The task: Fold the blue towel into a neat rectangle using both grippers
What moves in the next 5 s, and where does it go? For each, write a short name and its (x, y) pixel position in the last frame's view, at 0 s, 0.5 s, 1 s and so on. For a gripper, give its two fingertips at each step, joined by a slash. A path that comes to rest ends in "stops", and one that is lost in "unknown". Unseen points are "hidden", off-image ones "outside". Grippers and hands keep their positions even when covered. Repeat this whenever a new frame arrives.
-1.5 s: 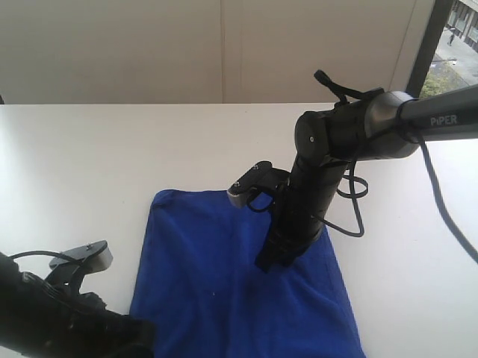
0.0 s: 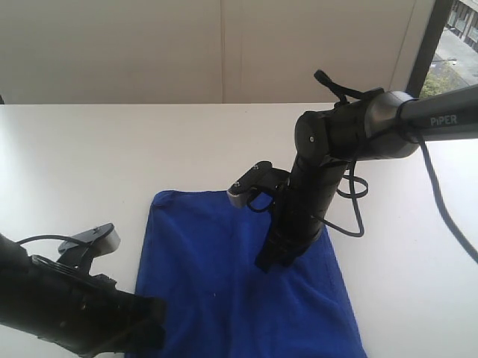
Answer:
robot's left gripper: (134, 322)/(161, 312) (130, 320)/(158, 310) (140, 313)/(167, 303) (146, 302)/(150, 300) (137, 307)/(141, 305) (133, 302)/(136, 301) (122, 311)/(126, 309) (108, 309)/(139, 301) (120, 287)/(144, 281) (140, 326)/(143, 326) (133, 354)/(136, 355)

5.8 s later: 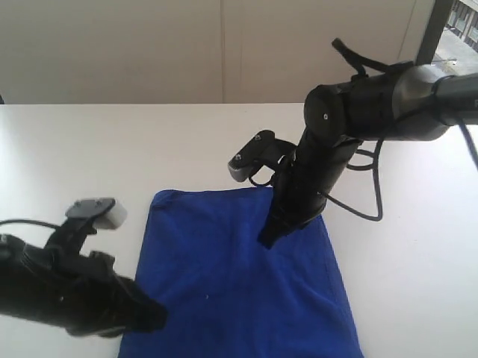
robot's left gripper: (157, 292)/(160, 292) (177, 191)/(179, 192) (111, 114)/(113, 115) (53, 131)/(55, 132) (203, 129)/(205, 129) (179, 189)/(181, 190) (170, 173)/(172, 174) (166, 172)/(168, 172) (177, 177)/(178, 178) (171, 179)/(173, 180) (164, 171)/(166, 172)
robot's right gripper: (281, 228)/(281, 227) (298, 201)/(298, 201) (294, 195)/(294, 194) (295, 196)/(295, 196) (297, 199)/(297, 199) (260, 243)/(260, 243) (235, 313)/(235, 312) (244, 329)/(244, 329) (241, 323)/(241, 323) stops

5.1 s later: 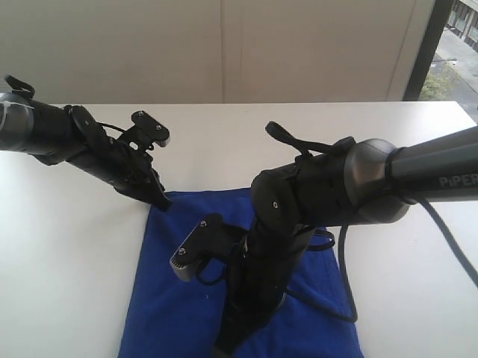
robot's left gripper: (164, 172)/(166, 173) (163, 123)/(165, 124) (161, 221)/(163, 222) (174, 268)/(176, 270) (167, 278)/(168, 279) (167, 277)/(168, 279) (185, 262)/(186, 264) (156, 348)/(158, 350) outside outside (146, 357)/outside
robot's right gripper: (239, 324)/(239, 324) (235, 279)/(236, 279) (309, 226)/(309, 226) (308, 277)/(308, 277) (316, 281)/(316, 281) (332, 270)/(332, 270) (290, 279)/(290, 279) outside outside outside (363, 354)/(363, 354)

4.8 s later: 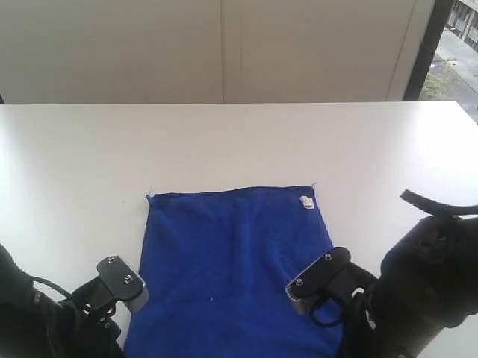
blue towel: (241, 280) (241, 280) (240, 280) (240, 280) (240, 280) (240, 280) (239, 278) (235, 272) (232, 255) (231, 246) (231, 247)
robot's left gripper: outside (153, 352)/(155, 354) outside (152, 351)/(154, 353) (168, 201)/(171, 202) (181, 194)/(183, 194) (177, 214)/(179, 214) (167, 207)/(169, 208) (175, 188)/(177, 189) (176, 173)/(178, 173) (138, 206)/(139, 208)
robot's right gripper: outside (358, 352)/(358, 352) outside outside/(358, 357) (317, 212)/(317, 212) (296, 200)/(296, 200) (298, 219)/(298, 219) (298, 212)/(298, 212) (294, 193)/(294, 193) (301, 170)/(301, 170) (333, 208)/(333, 208)

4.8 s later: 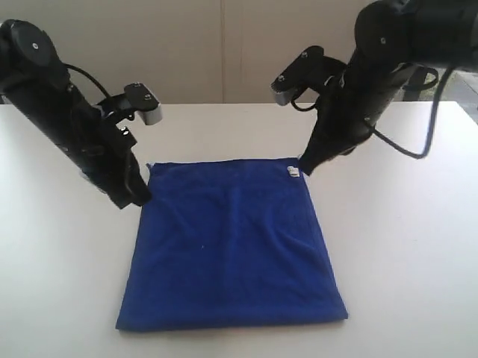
blue towel: (231, 247) (231, 247) (231, 247) (231, 247) (230, 248) (227, 254) (223, 261) (220, 258) (218, 251) (216, 244) (209, 236)
robot's left gripper: (158, 175)/(160, 176) (129, 271)/(129, 274) (138, 264)/(136, 311) (145, 273)/(143, 320) (146, 282)/(145, 312) (143, 299)/(142, 313) (135, 306)/(134, 312) (124, 317)/(123, 324) (118, 286)/(118, 293) (138, 213)/(139, 219) (131, 194)/(132, 199)
robot's right gripper: (324, 150)/(324, 150) (346, 276)/(346, 276) (343, 309)/(334, 278) (337, 327)/(323, 280) (338, 330)/(327, 294) (333, 312)/(332, 310) (343, 322)/(342, 320) (345, 292)/(344, 290) (331, 262)/(331, 260) (311, 224)/(311, 222) (288, 202)/(288, 200)

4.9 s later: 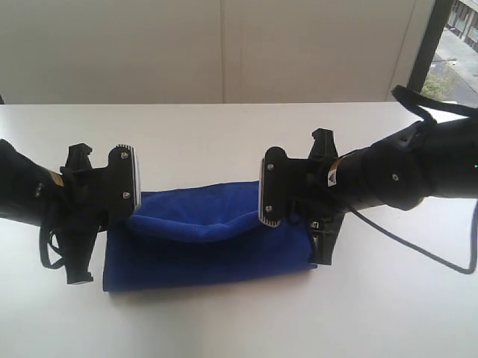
blue towel: (209, 238) (210, 228) (205, 222) (210, 216) (210, 213) (210, 210) (209, 207) (205, 202) stops
robot's left gripper: (128, 195)/(129, 200) (130, 178)/(132, 183) (138, 167)/(140, 171) (141, 169)/(143, 174) (141, 162)/(143, 166) (135, 158)/(137, 163) (136, 161)/(139, 166) (113, 128)/(136, 164) (105, 102)/(136, 137) (164, 149)/(166, 150) (161, 192)/(162, 194)
robot's right gripper: (291, 204)/(291, 202) (289, 182)/(290, 180) (280, 184)/(280, 183) (288, 182)/(288, 180) (287, 178)/(288, 176) (284, 167)/(284, 166) (280, 176)/(281, 175) (275, 183)/(289, 143) (278, 135)/(301, 103) (278, 151)/(278, 151) (265, 217)/(265, 217)

